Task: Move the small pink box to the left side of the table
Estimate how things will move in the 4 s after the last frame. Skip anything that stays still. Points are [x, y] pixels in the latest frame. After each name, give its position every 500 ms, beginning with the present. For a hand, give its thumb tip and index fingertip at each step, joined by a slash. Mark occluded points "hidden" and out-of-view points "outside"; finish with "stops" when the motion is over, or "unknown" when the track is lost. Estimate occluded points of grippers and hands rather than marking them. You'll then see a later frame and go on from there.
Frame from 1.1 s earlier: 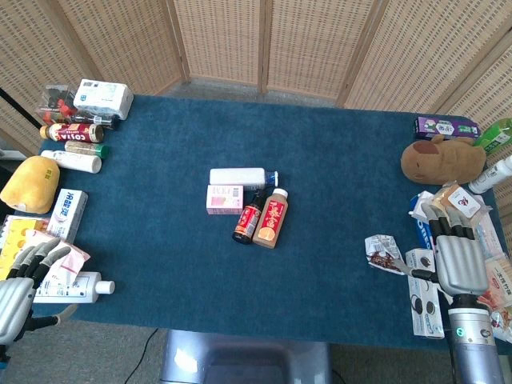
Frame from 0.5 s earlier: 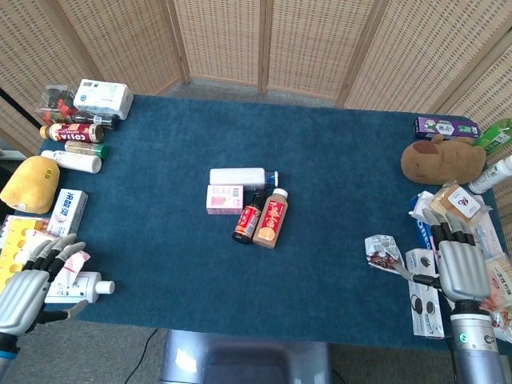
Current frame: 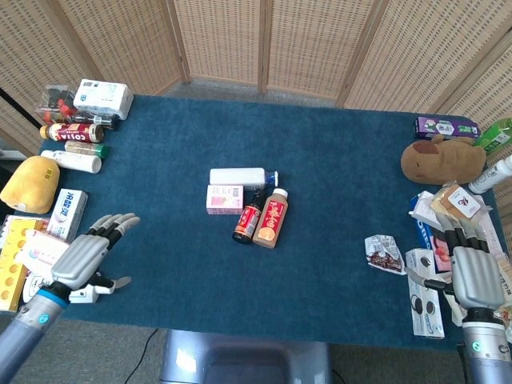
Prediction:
small pink box: [225, 199] [225, 199] [225, 199] [217, 199] [196, 198] [163, 197] [163, 197] [163, 197] [165, 202]
left robot hand: [130, 279]/[139, 219] [185, 258]/[194, 202] [228, 250]/[237, 197] [246, 249]/[254, 198] [232, 246]/[238, 197] [185, 236]/[189, 182] [147, 231]/[155, 180] [153, 221]/[159, 173] [159, 217]/[165, 181]
right robot hand: [405, 268]/[438, 214] [423, 273]/[461, 217] [436, 275]/[479, 221] [441, 278]/[486, 224] [438, 280]/[482, 226] [429, 279]/[473, 225] [433, 280]/[478, 226] [438, 279]/[483, 226] [448, 281]/[500, 228]

